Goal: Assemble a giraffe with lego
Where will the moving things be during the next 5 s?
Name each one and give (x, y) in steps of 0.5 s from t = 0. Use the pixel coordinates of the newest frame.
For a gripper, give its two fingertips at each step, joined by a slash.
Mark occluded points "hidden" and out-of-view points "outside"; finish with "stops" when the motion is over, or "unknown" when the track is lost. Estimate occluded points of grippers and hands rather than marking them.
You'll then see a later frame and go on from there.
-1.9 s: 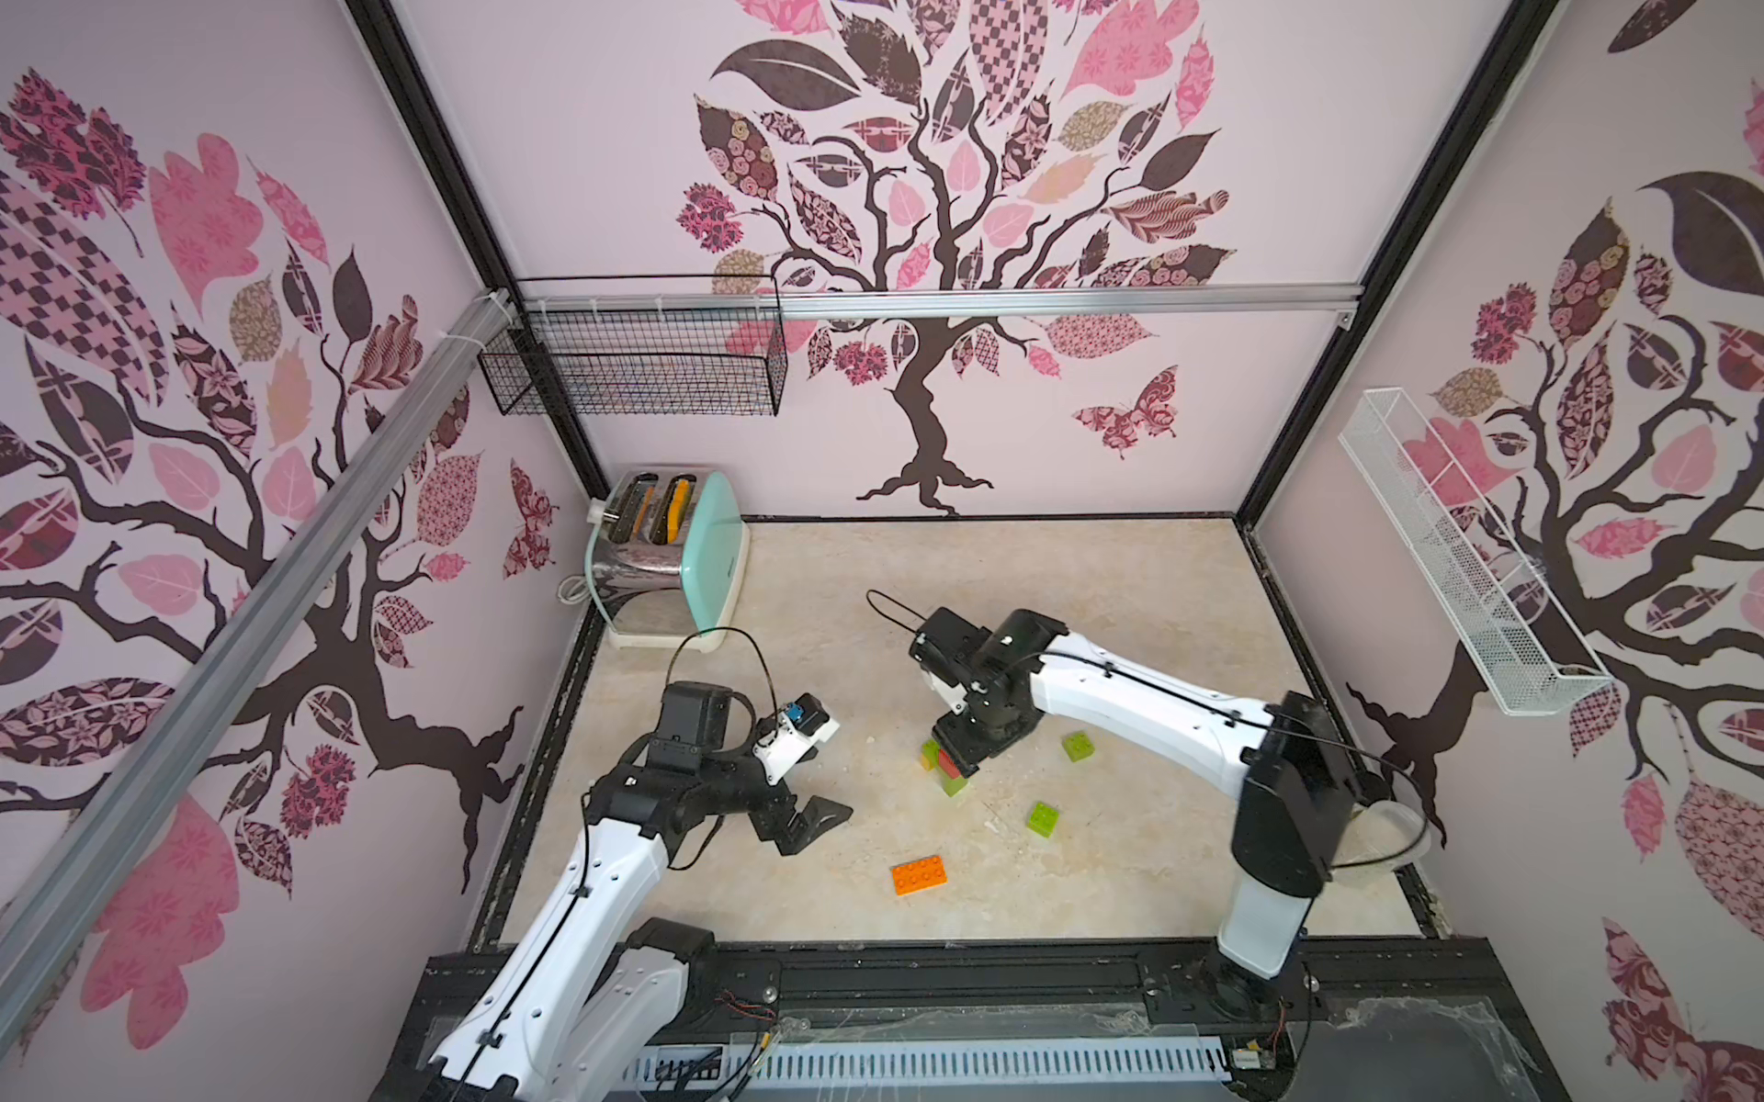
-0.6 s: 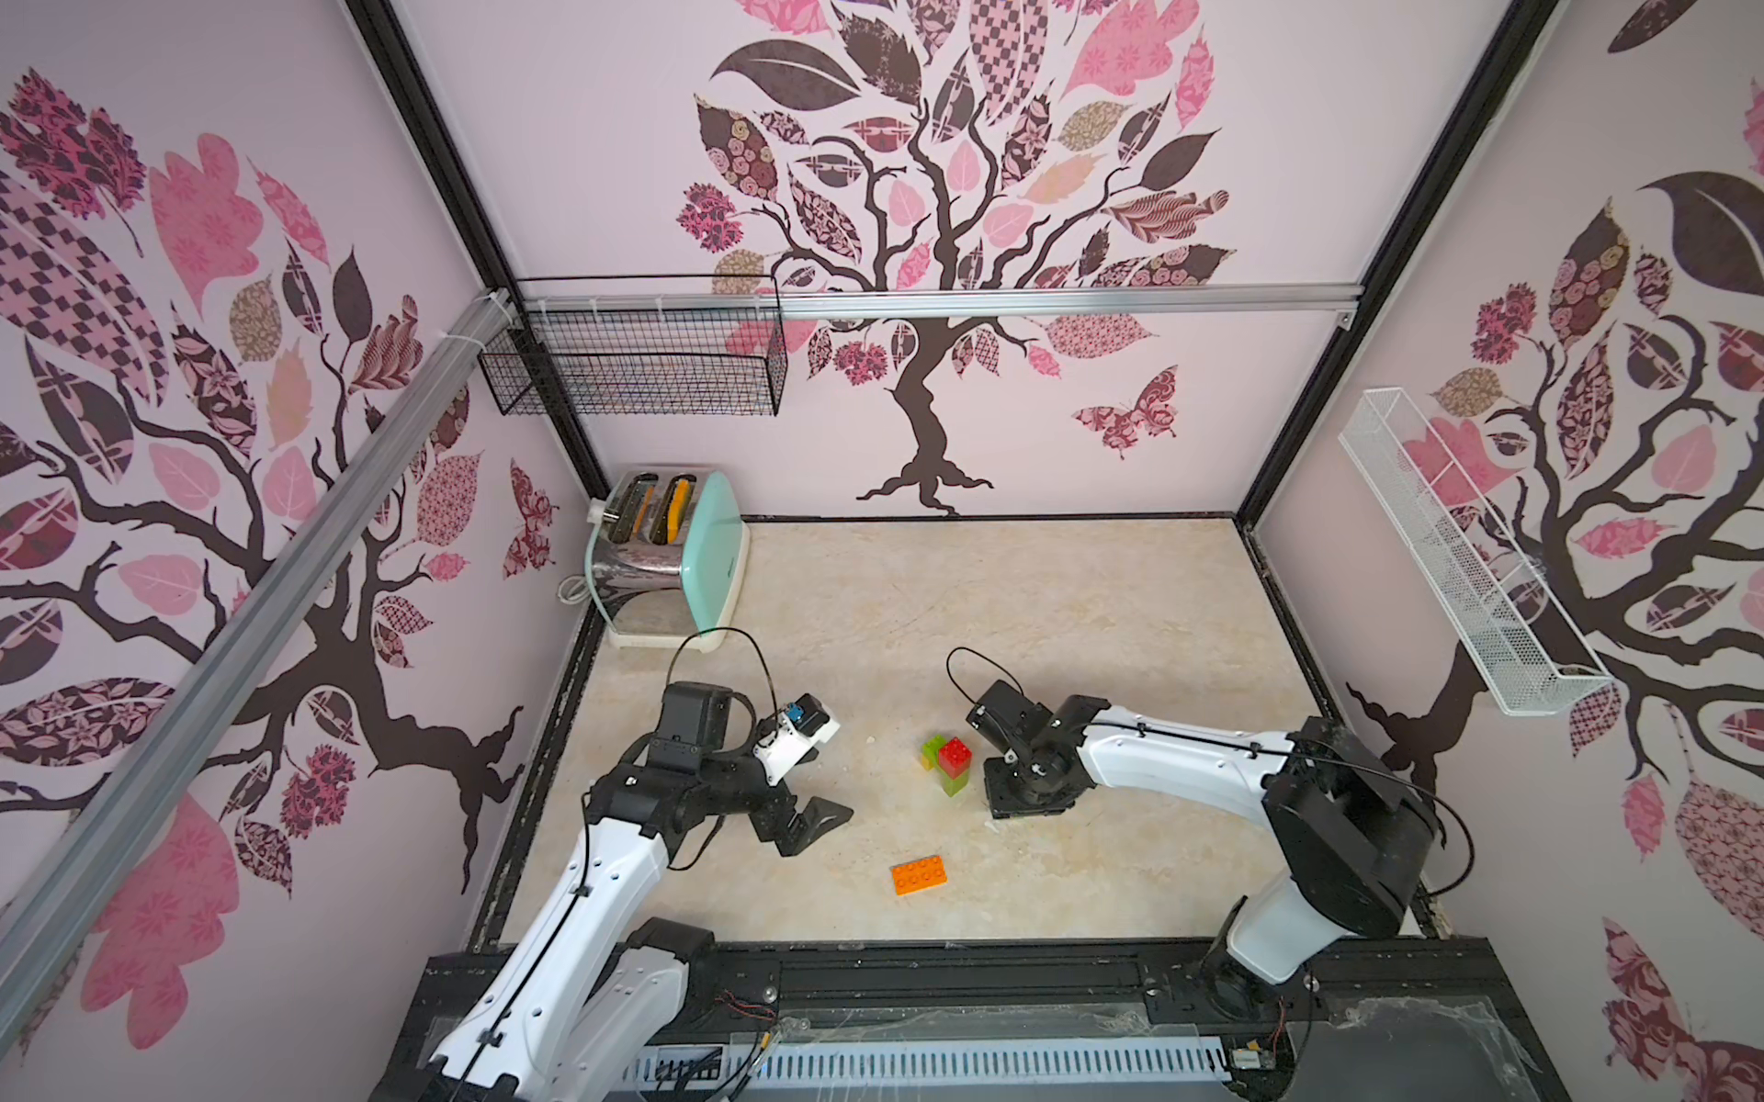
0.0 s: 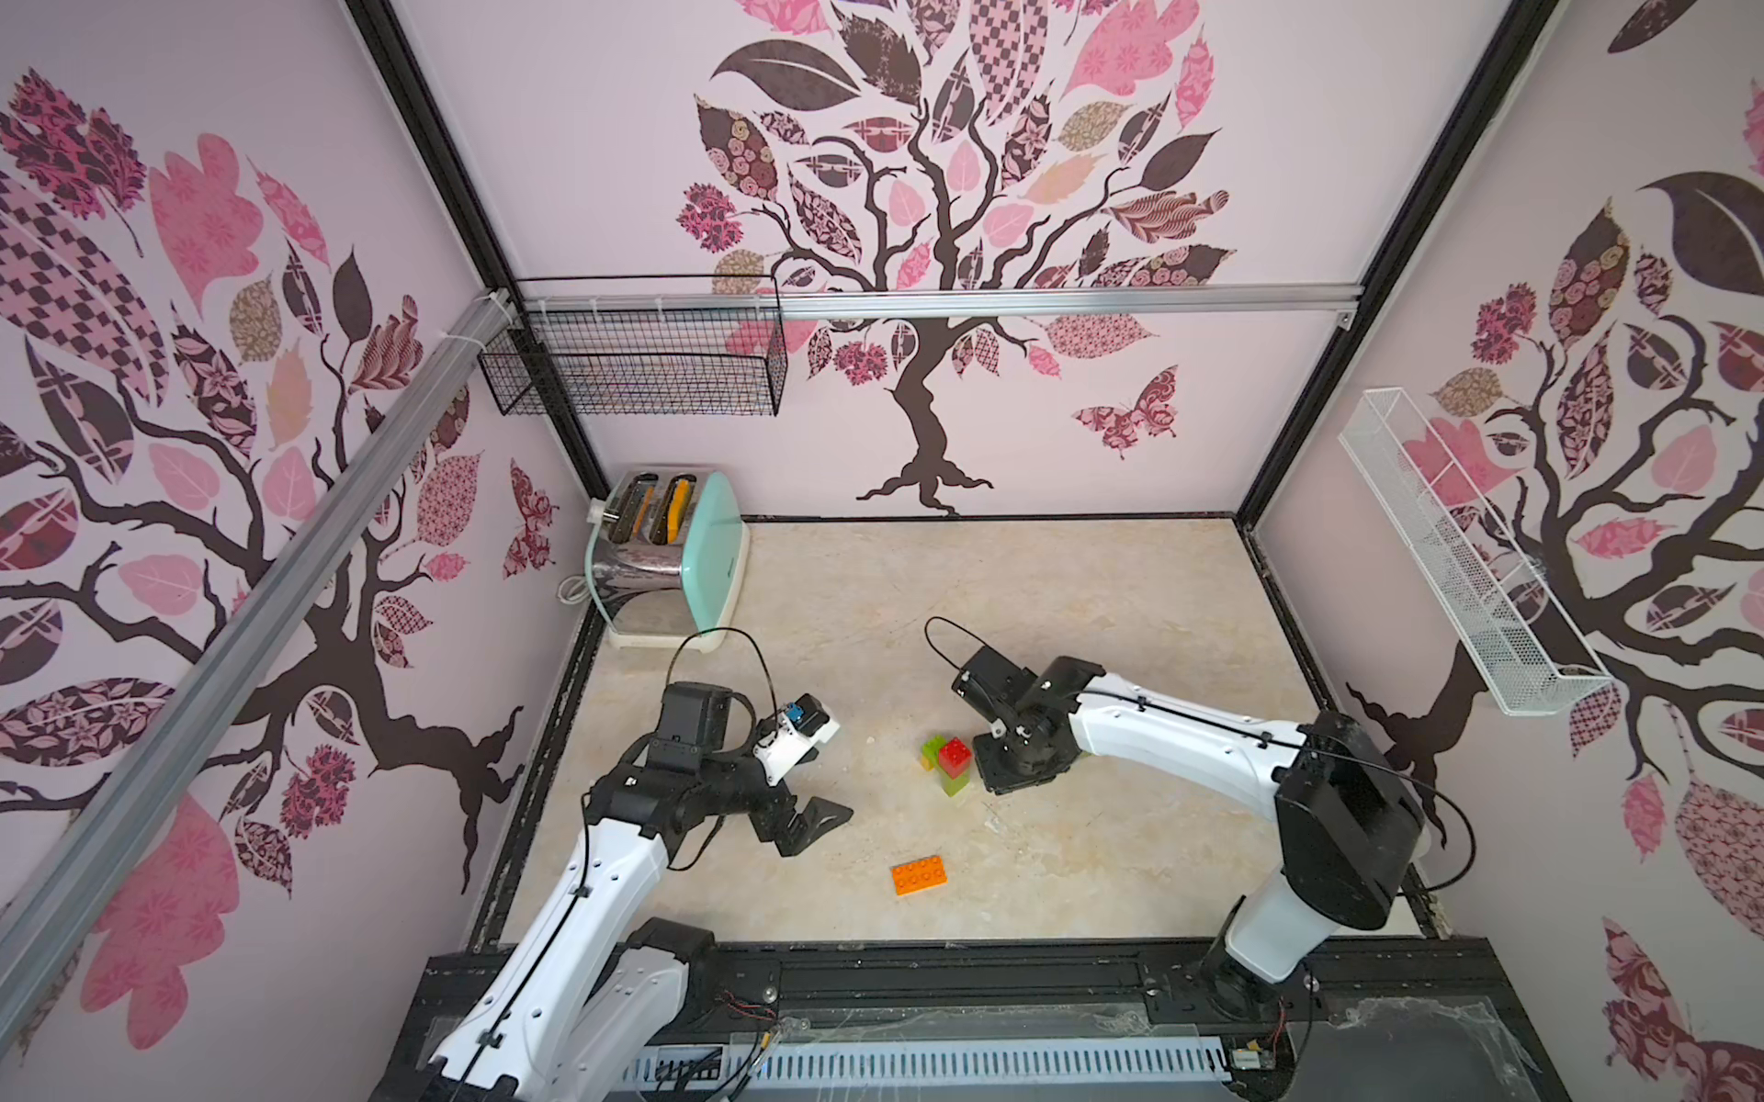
orange lego brick: (918, 873) (918, 873) (918, 873) (918, 873) (918, 873) (918, 873) (918, 873) (918, 873) (918, 873) (918, 873) (937, 836)
robot's left gripper: (816, 755)/(849, 814) (815, 754)/(849, 814) (815, 755)/(849, 814) (815, 755)/(849, 814) (815, 755)/(849, 814) (815, 755)/(849, 814) (815, 754)/(849, 814) (808, 751)/(846, 806) (805, 749)/(845, 802) (804, 748)/(844, 801) (801, 726)/(847, 775)
robot's right gripper: (993, 781)/(1013, 775) (965, 742)/(984, 731) (953, 754)/(972, 743) (945, 754)/(963, 742) (949, 755)/(966, 743) (948, 756)/(967, 746) (947, 761)/(976, 744) (946, 871)/(966, 826) (920, 891)/(920, 846) (930, 890)/(929, 860) (950, 862)/(955, 839)

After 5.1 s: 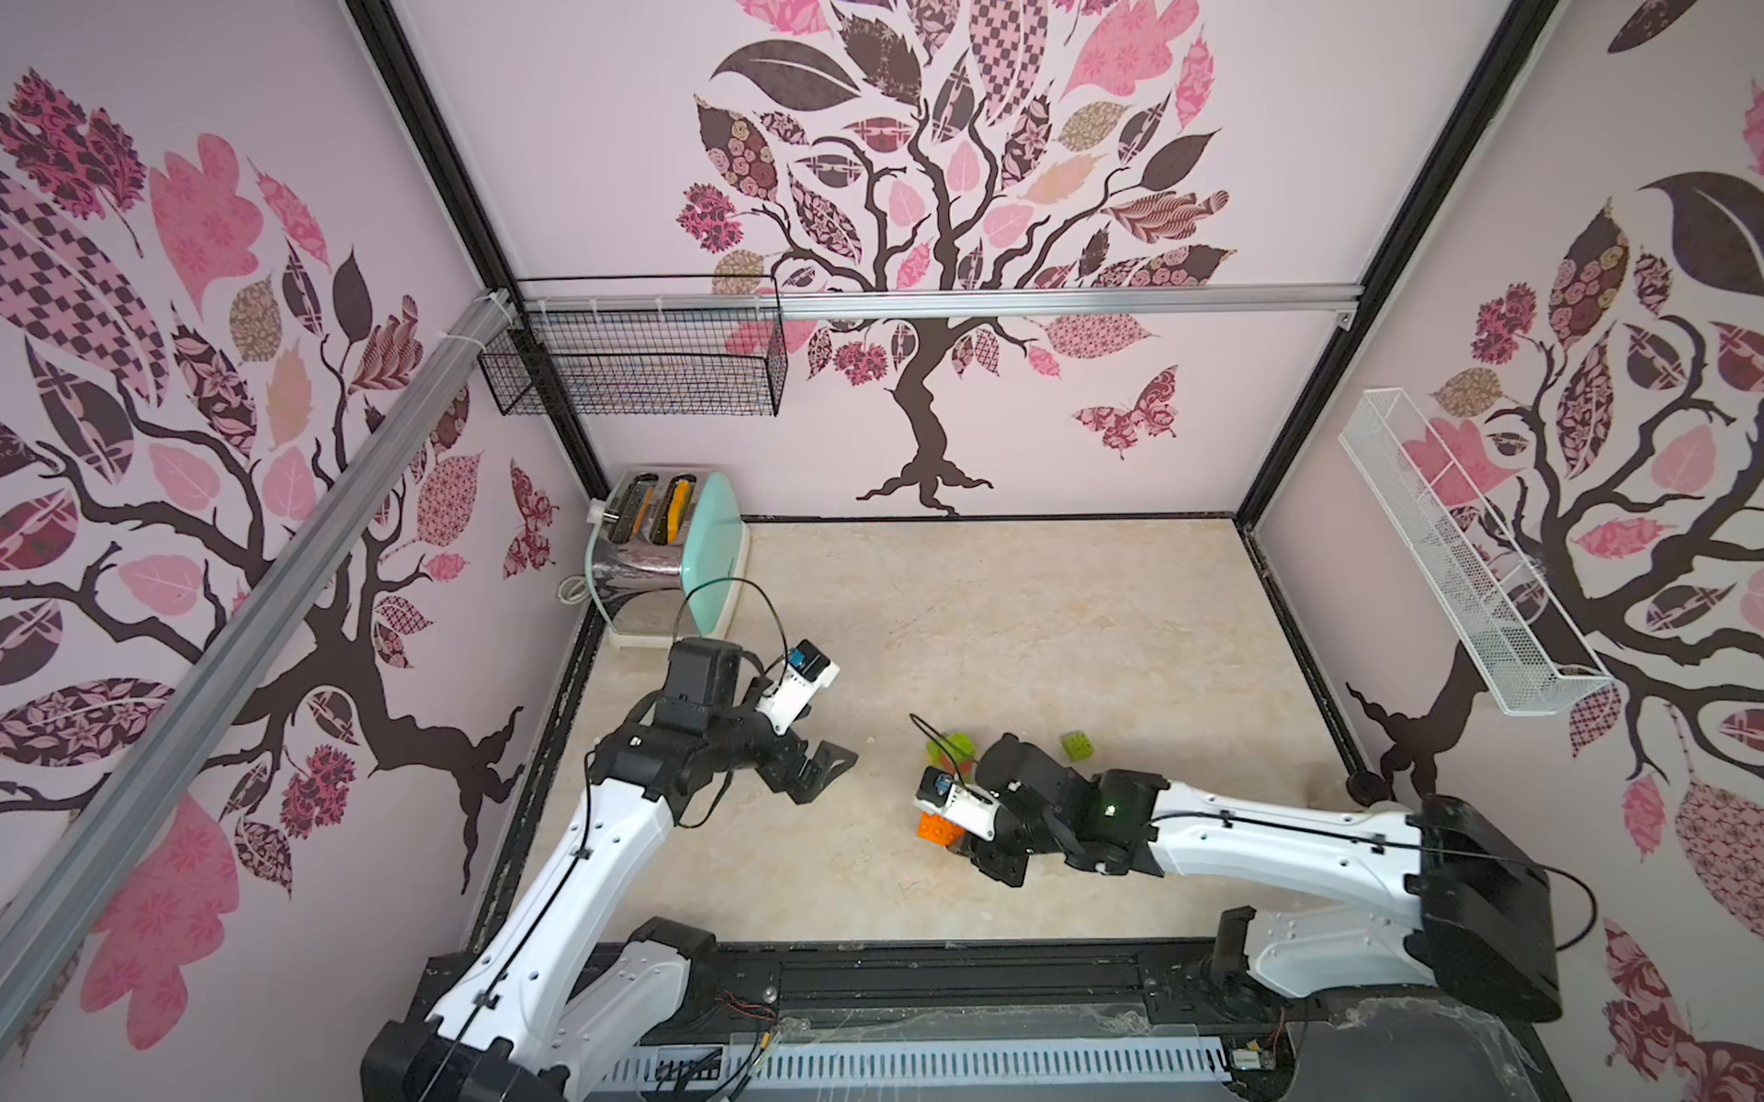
orange lego brick: (940, 829) (981, 749) hidden hidden hidden hidden hidden hidden (967, 763) stops
robot's left gripper: (809, 710)/(855, 758) (875, 665)/(912, 670) (910, 691)/(933, 688) (934, 716)/(955, 715) (937, 726)/(952, 725) (940, 725)/(950, 726) (944, 729)/(953, 731) (944, 729)/(954, 731) (924, 702)/(961, 709) (845, 708)/(889, 744) (818, 692)/(863, 726)
robot's right gripper: (951, 847)/(958, 825) (981, 763)/(1001, 754) (955, 758)/(976, 750) (956, 767)/(976, 758) (956, 767)/(976, 758) (956, 767)/(976, 758) (958, 773)/(978, 765) (961, 774)/(996, 760) (1047, 741)/(1093, 735) (1042, 743)/(1084, 736) (1058, 724)/(1099, 720)

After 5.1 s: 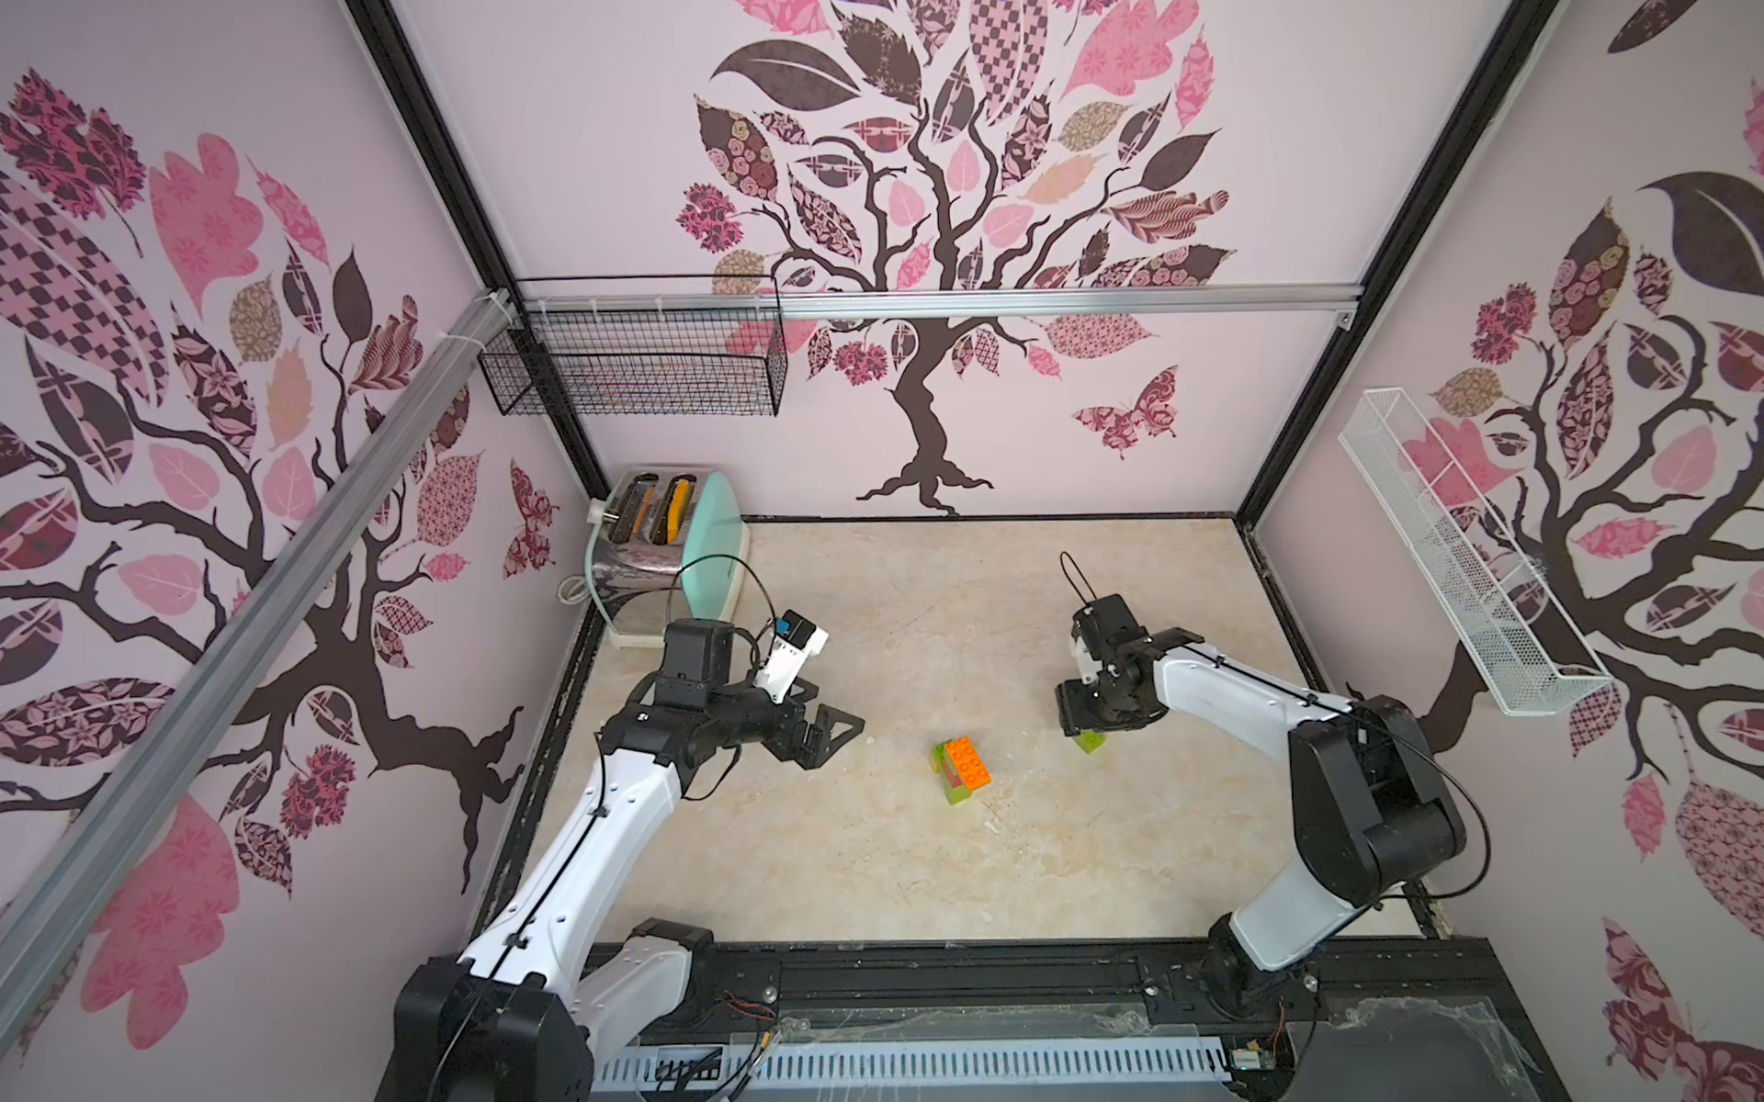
small green lego brick: (1089, 738) (1086, 742) (1083, 747) hidden hidden hidden hidden hidden hidden (962, 749) (962, 750)
robot's right gripper: (1059, 722)/(1100, 718) (1061, 731)/(1092, 728) (1060, 738)/(1094, 735) (1065, 746)/(1089, 744) (1066, 749)/(1091, 747) (1064, 751)/(1087, 749) (1055, 738)/(1074, 734) (990, 727)/(1012, 721) (953, 742)/(974, 735) stops

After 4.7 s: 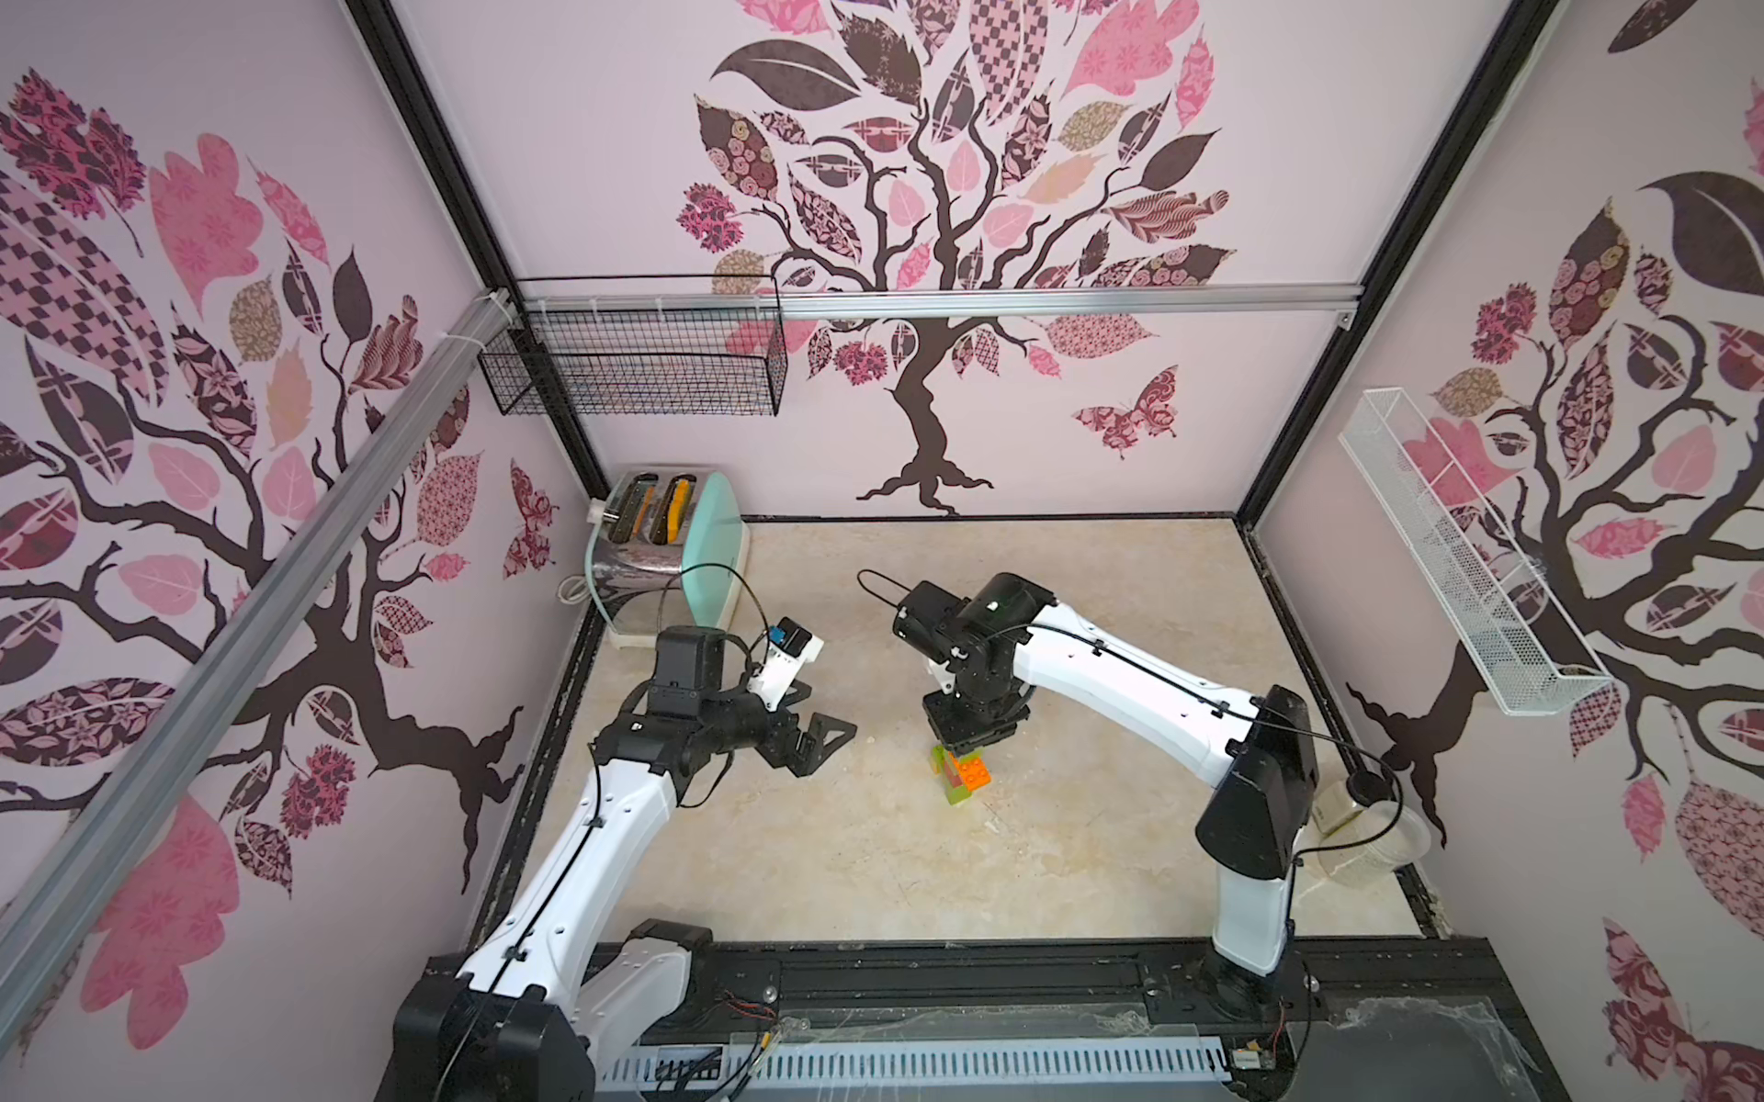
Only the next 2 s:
green, red and yellow lego body: (954, 771) (954, 771) (954, 771) (956, 769) (994, 762)
small green lego brick: hidden hidden hidden (973, 755) (1033, 750)
orange lego brick: (967, 763) (967, 763) (967, 763) (983, 759) (1048, 762)
small green lego brick: (962, 749) (962, 751) (962, 752) (977, 743) (1047, 743)
robot's right gripper: (954, 752)/(975, 744) (953, 755)/(973, 747) (952, 754)/(972, 745) (953, 753)/(986, 738) (1018, 689)/(1072, 677)

